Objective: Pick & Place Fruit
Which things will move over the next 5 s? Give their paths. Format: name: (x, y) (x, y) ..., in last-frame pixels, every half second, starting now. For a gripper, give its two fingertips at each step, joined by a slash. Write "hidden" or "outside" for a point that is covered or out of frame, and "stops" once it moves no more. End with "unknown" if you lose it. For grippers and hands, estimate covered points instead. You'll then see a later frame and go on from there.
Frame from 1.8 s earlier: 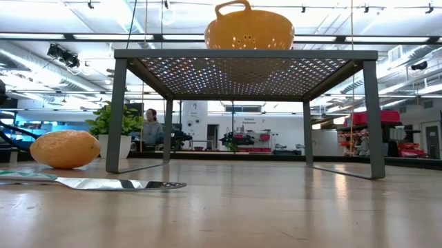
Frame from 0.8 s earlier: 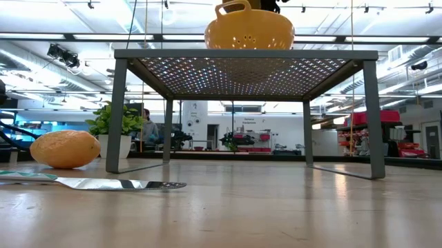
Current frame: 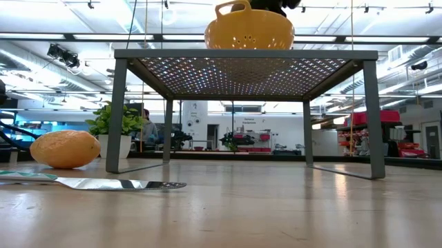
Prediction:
robot's right gripper: (250, 10)/(247, 27) (248, 9)/(246, 29) (248, 10)/(247, 31) outside/(251, 13) outside/(255, 4) outside outside outside outside outside outside

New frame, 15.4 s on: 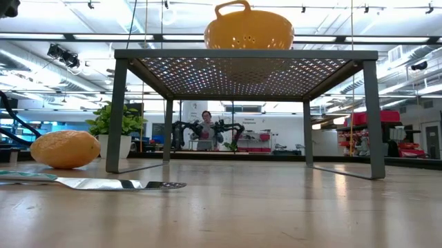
robot's left gripper: outside outside outside outside outside outside outside outside outside outside (7, 82)/outside

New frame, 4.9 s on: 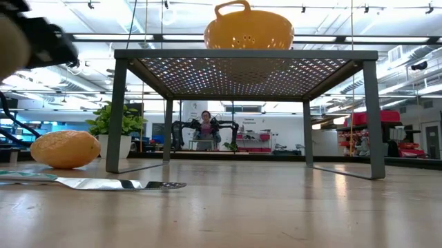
yellow-brown fruit: (3, 47) (40, 30) (66, 6) (99, 4) hidden hidden (146, 0) (148, 1) (150, 1) (160, 1) hidden
robot's left gripper: outside (69, 60)/(16, 12) (94, 25)/outside (128, 8)/outside outside outside outside (162, 6)/outside (162, 4)/outside (175, 4)/outside outside

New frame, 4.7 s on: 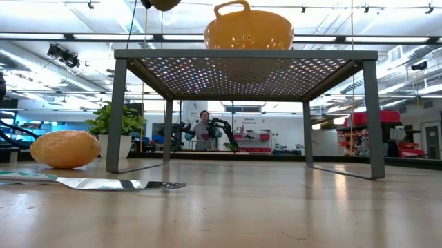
yellow-brown fruit: (165, 1) hidden hidden (214, 0) (228, 1) (238, 3) (244, 4) hidden hidden hidden hidden
robot's left gripper: (177, 2)/outside outside outside outside outside (251, 12)/outside (252, 14)/outside (252, 15)/outside (252, 16)/outside (248, 2)/outside outside

